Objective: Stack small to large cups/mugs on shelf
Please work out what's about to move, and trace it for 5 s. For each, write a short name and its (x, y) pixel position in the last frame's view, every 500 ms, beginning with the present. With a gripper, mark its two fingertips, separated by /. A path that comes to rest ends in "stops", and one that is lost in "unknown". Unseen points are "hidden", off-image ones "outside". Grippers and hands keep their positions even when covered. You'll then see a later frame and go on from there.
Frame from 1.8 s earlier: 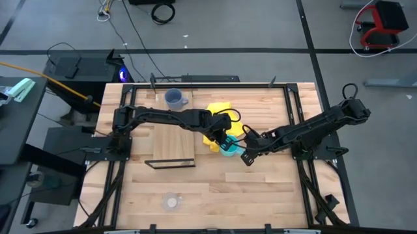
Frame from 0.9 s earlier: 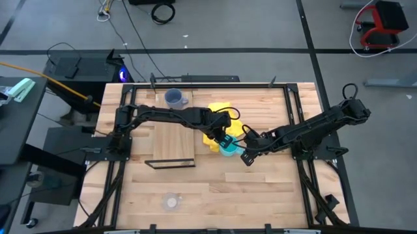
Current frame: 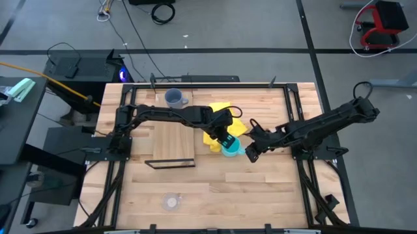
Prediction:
turquoise mug: (231, 147) (232, 147) (232, 147) (232, 148) (232, 149) (232, 149) (232, 136) (211, 118) (191, 109) (179, 114) (175, 121)
robot's left gripper: (225, 138)/(227, 140) (223, 136)/(225, 138) (222, 138)/(224, 140) (223, 139)/(226, 141) (225, 141)/(227, 143) (226, 141)/(227, 141) (227, 129)/(227, 129) (199, 108)/(199, 108) (185, 98)/(185, 99) (167, 108)/(167, 108) (166, 114)/(166, 114)
robot's right gripper: (245, 150)/(248, 148) (250, 144)/(252, 142) (249, 145)/(252, 143) (248, 145)/(251, 143) (248, 145)/(250, 143) (248, 145)/(250, 143) (248, 142)/(250, 140) (252, 143)/(254, 141) (252, 142)/(254, 140) stops

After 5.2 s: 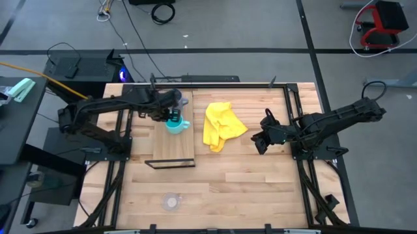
robot's right gripper: (251, 139)/(253, 137) (251, 139)/(253, 136) (251, 139)/(253, 136) (251, 138)/(253, 136) (229, 125)/(231, 123) (210, 124)/(211, 123) (215, 116)/(218, 114) (214, 125)/(219, 121) (211, 125)/(217, 121) (212, 126)/(218, 123) (216, 121)/(216, 121)

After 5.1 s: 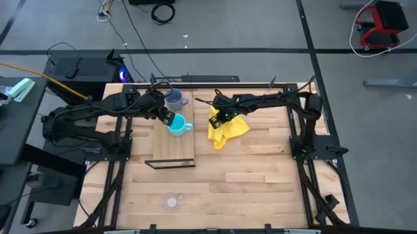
yellow cloth: (225, 125) (243, 114) (252, 114) stops
robot's right gripper: (218, 120)/(219, 120) (245, 105)/(245, 105) (257, 103)/(257, 103) (258, 114)/(258, 114) (253, 115)/(256, 114) (250, 110)/(256, 108) (244, 105)/(250, 104) (215, 116)/(216, 116) (203, 126)/(203, 126) (194, 130)/(194, 130) (189, 127)/(189, 127)

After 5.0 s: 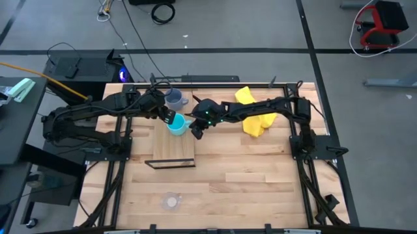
robot's left gripper: (168, 110)/(170, 111) (168, 110)/(170, 111) (169, 114)/(171, 115) (157, 123)/(159, 124) (145, 137)/(146, 138) (138, 136)/(139, 136) (137, 143)/(137, 143) (135, 164)/(136, 164) (148, 185)/(148, 186) (163, 196)/(163, 196) (159, 197)/(160, 198)
robot's right gripper: (189, 127)/(189, 127) (187, 127)/(187, 127) (196, 125)/(196, 125) (213, 133)/(214, 133) (222, 143)/(222, 143) (219, 172)/(219, 171) (225, 175)/(225, 175) (228, 170)/(228, 169) (228, 167)/(228, 166) (229, 166)/(229, 166) (232, 166)/(232, 165)

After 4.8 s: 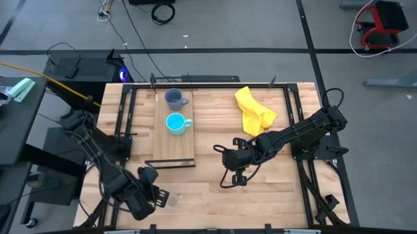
small clear cup: (171, 201) (171, 201) (171, 201) (171, 201) (171, 201) (171, 201) hidden hidden hidden hidden (186, 172)
robot's left gripper: (158, 194)/(159, 194) (160, 199)/(161, 199) (159, 196)/(161, 197) (163, 197)/(164, 198) (161, 195)/(164, 198) (161, 197)/(164, 199) (162, 196)/(165, 198) (164, 195)/(165, 196) (170, 198)/(170, 198) (182, 201)/(182, 201) (173, 162)/(173, 162)
robot's right gripper: (229, 167)/(229, 166) (239, 169)/(239, 167) (236, 172)/(236, 168) stops

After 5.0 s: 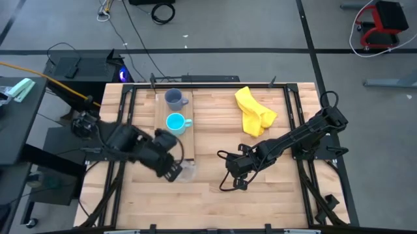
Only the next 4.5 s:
small clear cup: (186, 172) (182, 160) (179, 149) (178, 146) (178, 148) stops
robot's left gripper: (173, 162)/(173, 162) (177, 133)/(177, 133) (164, 132)/(164, 132) (169, 137)/(169, 137) (174, 139)/(174, 139) (172, 141)/(172, 141) (170, 142)/(170, 142) (170, 140)/(172, 142) (168, 138)/(170, 140) (166, 128)/(169, 130)

